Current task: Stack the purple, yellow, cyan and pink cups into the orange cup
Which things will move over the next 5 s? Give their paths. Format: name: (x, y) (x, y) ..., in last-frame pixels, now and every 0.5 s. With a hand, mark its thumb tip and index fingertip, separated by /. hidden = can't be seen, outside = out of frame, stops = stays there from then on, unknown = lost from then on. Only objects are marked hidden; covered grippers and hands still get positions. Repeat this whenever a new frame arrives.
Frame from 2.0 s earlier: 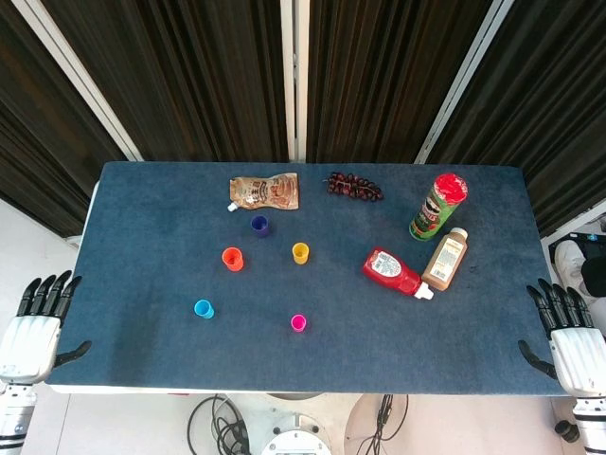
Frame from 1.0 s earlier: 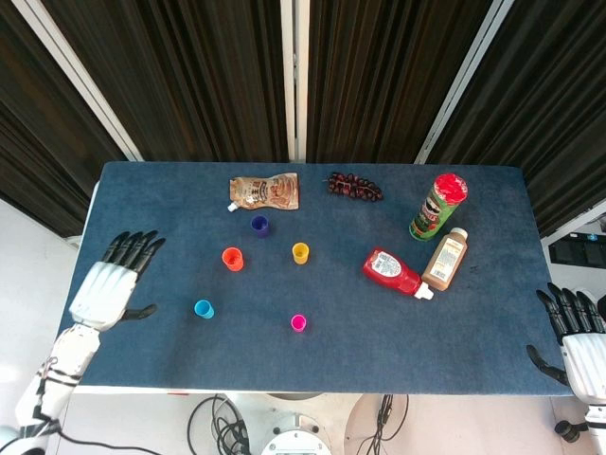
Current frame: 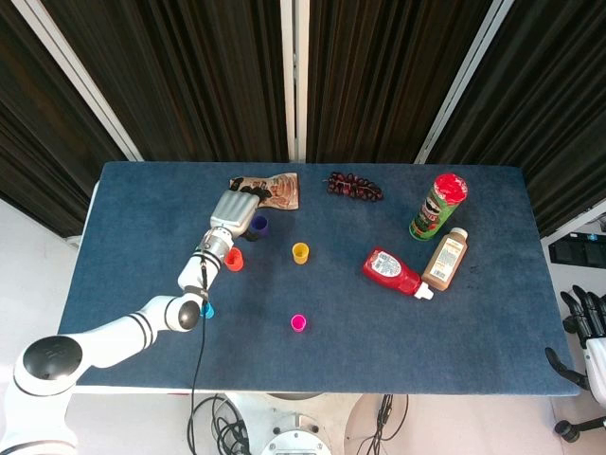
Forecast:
purple cup: (260, 226) (260, 226) (261, 227) (269, 222) (235, 244) (231, 253) (232, 258) hidden (232, 258) stops
left robot hand: (259, 237)/(271, 194) (259, 239)/(269, 209) (261, 237)/(268, 214) (270, 232)/(276, 207) (235, 255)/(242, 230) (232, 262)/(239, 237) (235, 266)/(247, 229) (269, 259)/(284, 220) (281, 266)/(298, 229) (298, 269)/(312, 239) (300, 264)/(309, 242)
right robot hand: (547, 349)/(562, 293) (555, 350)/(571, 293) (557, 351)/(572, 294) (544, 351)/(555, 294) (536, 352)/(545, 295) stops

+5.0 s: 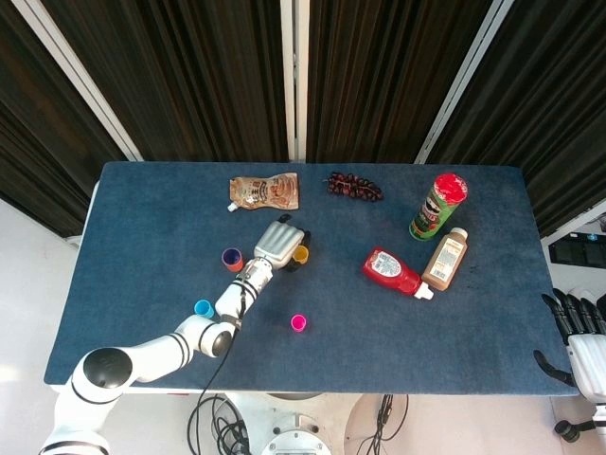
yellow cup: (300, 254) (295, 246) (234, 247) (225, 251) (230, 255) stops
cyan cup: (204, 309) (204, 309) (204, 309) (204, 309) (204, 309) (204, 309) (204, 309) (204, 309) (204, 308) (207, 300) (216, 262)
left robot hand: (300, 264)/(309, 242) (296, 256)/(304, 231) (235, 259)/(241, 233) (227, 262)/(231, 238) (230, 265)/(236, 238) (219, 272)/(228, 231) (186, 307)/(198, 266) (200, 321)/(210, 289) (205, 320)/(211, 295) (209, 310)/(213, 287) (221, 272)/(221, 250)
right robot hand: (535, 351)/(543, 295) (539, 352)/(545, 295) (522, 354)/(526, 298) (520, 353)/(524, 297) (525, 351)/(530, 295) (527, 349)/(532, 293) (528, 347)/(534, 291) (531, 349)/(537, 292) stops

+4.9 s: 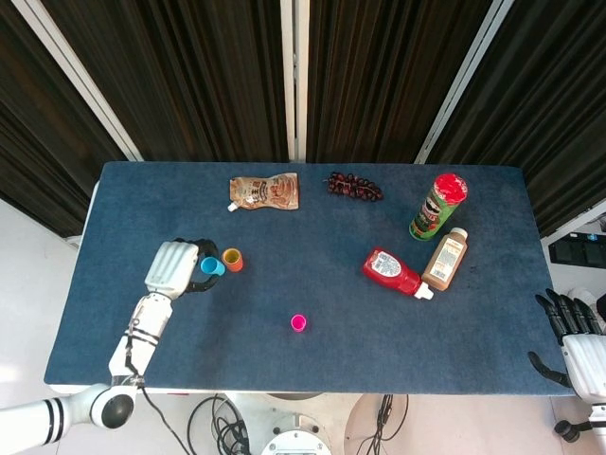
cyan cup: (212, 266) (231, 246) (227, 253) (231, 255) (232, 256) (232, 256) (232, 256) (232, 256) hidden (232, 256) (232, 256)
pink cup: (298, 323) (298, 323) (298, 323) (298, 323) (298, 323) (298, 323) (298, 323) (299, 317) (253, 270) (226, 253) (226, 254)
left robot hand: (217, 277)/(218, 254) (237, 254)/(236, 233) (232, 262)/(232, 240) (243, 270)/(250, 232) (270, 308)/(286, 270) (292, 334)/(312, 307) (294, 334)/(311, 312) (296, 327)/(311, 306) (254, 281)/(261, 258) (229, 262)/(231, 240) (230, 263)/(231, 241)
right robot hand: (529, 353)/(536, 296) (530, 354)/(537, 297) (533, 353)/(541, 296) (535, 351)/(542, 294) (536, 351)/(544, 294) (538, 353)/(547, 295) stops

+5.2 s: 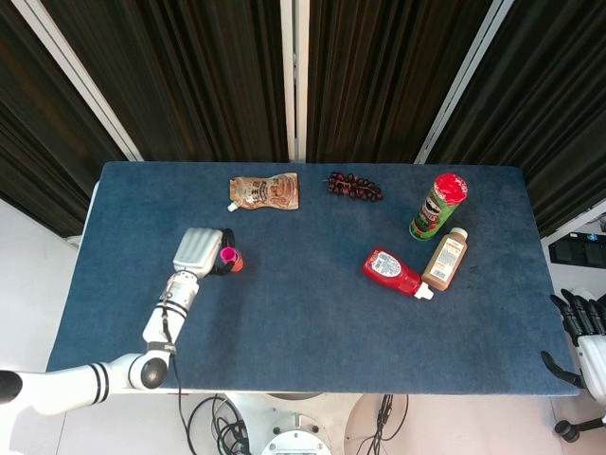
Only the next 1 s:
left robot hand: (232, 264)/(233, 243) (222, 262)/(227, 208) (128, 337)/(129, 279)
right robot hand: (543, 352)/(551, 296) (542, 353)/(549, 296) (543, 364)/(544, 309)

